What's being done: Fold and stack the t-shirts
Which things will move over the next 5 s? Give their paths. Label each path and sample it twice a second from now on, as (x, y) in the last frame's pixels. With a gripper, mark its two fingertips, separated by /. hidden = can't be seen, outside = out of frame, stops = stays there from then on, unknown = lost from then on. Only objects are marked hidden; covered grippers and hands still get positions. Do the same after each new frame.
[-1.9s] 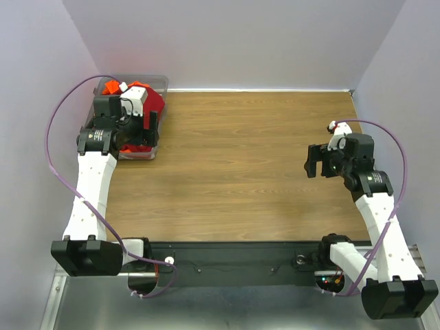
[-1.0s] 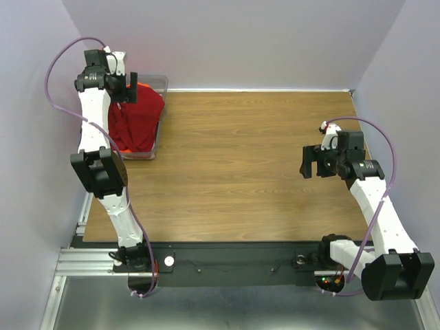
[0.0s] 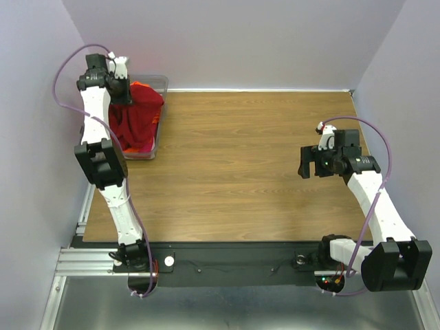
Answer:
dark red t-shirt: (133, 115) (158, 100) (237, 99) (261, 143) (260, 158) (260, 158) (260, 159) (245, 168) (242, 172) stops
left gripper: (131, 104)/(127, 104) (176, 56)/(172, 58) (210, 53)/(207, 57) (191, 118)/(181, 122) (219, 179)/(206, 184) (243, 195)/(229, 201) (225, 194)/(221, 196) (183, 192)/(179, 194) (183, 184)/(173, 188) (193, 186)/(180, 193) (202, 198)/(189, 204)
right gripper: (304, 178)/(320, 177) (307, 173)/(323, 172) (312, 167)/(329, 167) (313, 170)/(328, 169) (306, 179)/(320, 177) (304, 182)/(318, 180) (311, 179)/(316, 178) (317, 186)/(321, 184) (318, 177)/(328, 173) (318, 171)/(330, 166) (317, 176)/(327, 172)

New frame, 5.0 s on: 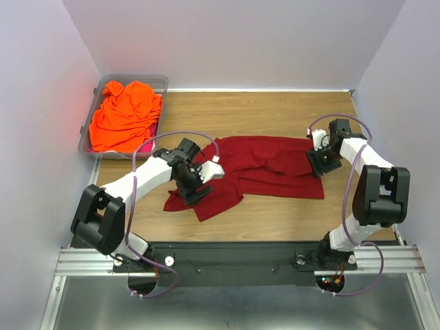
dark red t-shirt: (243, 173) (243, 173) (243, 173) (243, 173) (243, 173) (244, 173) (245, 174) (245, 172) (257, 150) (254, 126) (248, 100)
left gripper: (202, 198)/(189, 204) (206, 200)/(192, 206) (212, 213)/(199, 219) (206, 211)/(197, 214) (204, 214)/(195, 216) (205, 221)/(195, 223) (202, 224)/(196, 225) (195, 163)/(192, 165) (175, 96)/(172, 98) (165, 65)/(162, 68) (141, 55)/(138, 58)
right gripper: (317, 176)/(327, 172) (317, 174)/(324, 171) (320, 170)/(323, 168) (320, 169)/(324, 168) (320, 169)/(324, 167) (320, 168)/(324, 167) (320, 168)/(324, 166) (324, 151)/(327, 152) (338, 110)/(342, 113) (349, 83)/(352, 87) (366, 60)/(369, 65)

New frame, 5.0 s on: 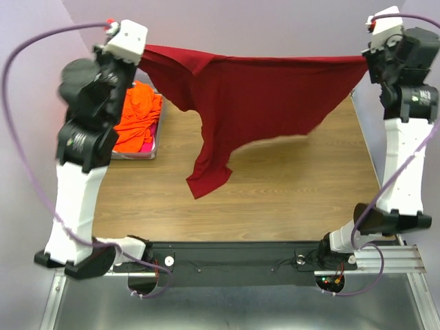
dark red t-shirt: (247, 100) (249, 111) (263, 150) (255, 180) (256, 167) (256, 167) (256, 167) (256, 166) (256, 166) (256, 170) (255, 175)
left gripper: (141, 55)/(138, 58) (58, 78)/(54, 82) (73, 69)/(70, 72) (186, 110)/(183, 113) (207, 101)/(198, 109) (199, 148)/(188, 156) (191, 170)/(181, 178) (180, 164)/(171, 171) (195, 172)/(185, 179) (190, 188)/(181, 194) (187, 173)/(179, 177)
right gripper: (366, 60)/(368, 65) (423, 54)/(426, 58) (370, 61)/(373, 65) (322, 126)/(327, 129) (311, 121)/(322, 119) (322, 156)/(333, 152) (324, 176)/(335, 171) (322, 178)/(332, 173) (330, 175)/(338, 171) (330, 188)/(338, 185) (328, 179)/(336, 177)

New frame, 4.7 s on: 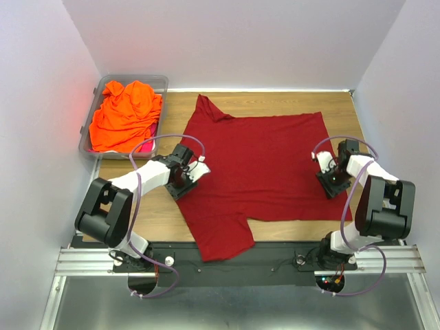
left gripper: (184, 194)/(176, 200) (189, 159)/(180, 162) (194, 123)/(185, 124) (198, 100)/(189, 100) (201, 102)/(192, 102) (203, 104)/(194, 105) (201, 108)/(194, 110) (200, 108)/(197, 110) (200, 108)/(196, 110) (198, 107)/(195, 109) (197, 94)/(194, 98)
right gripper: (329, 198)/(337, 195) (326, 167)/(335, 165) (324, 135)/(334, 135) (321, 114)/(332, 116) (318, 116)/(329, 118) (317, 118)/(328, 120) (315, 117)/(327, 119) (317, 112)/(327, 114) (318, 114)/(323, 115) (318, 113)/(322, 114) (322, 105)/(325, 107)

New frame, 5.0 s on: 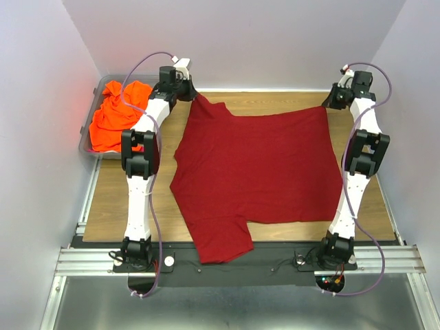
dark red t-shirt: (254, 175) (254, 176) (254, 178) (254, 179) (254, 182) (254, 186) stops
left gripper: (197, 94)/(194, 98) (193, 103)/(190, 106) (189, 111)/(187, 114) (186, 119)/(184, 122) (186, 131)/(183, 134) (186, 143)/(182, 146) (187, 153)/(184, 156) (189, 165)/(183, 166) (194, 160)/(185, 160) (201, 147)/(193, 146) (213, 147)/(205, 146)
right gripper: (322, 105)/(325, 107) (325, 108)/(328, 110) (328, 111)/(331, 113) (331, 113)/(333, 116) (331, 119)/(334, 121) (331, 124)/(334, 126) (331, 132)/(334, 134) (330, 139)/(337, 140) (327, 141)/(336, 141) (324, 143)/(333, 142) (325, 148)/(333, 146)

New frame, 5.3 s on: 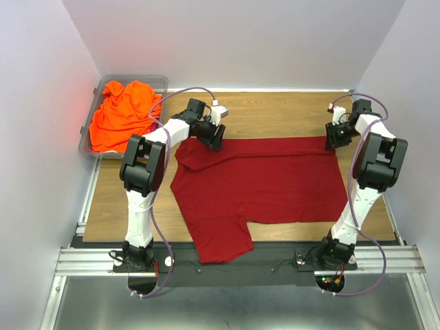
left gripper: (217, 148)/(209, 147) (217, 146)/(209, 144) (218, 146)/(214, 146) (228, 171)/(221, 172) (221, 168)/(212, 168) (210, 157)/(201, 156) (206, 161)/(198, 161) (202, 166)/(195, 167) (200, 169)/(193, 172) (199, 171)/(192, 173) (198, 174)/(192, 174)
right gripper: (326, 149)/(334, 147) (326, 149)/(334, 147) (326, 149)/(334, 147) (325, 146)/(335, 144) (318, 143)/(329, 141) (312, 142)/(323, 140) (309, 143)/(320, 141) (306, 145)/(317, 142) (288, 150)/(299, 147) (264, 164)/(276, 159) (241, 177)/(253, 172)

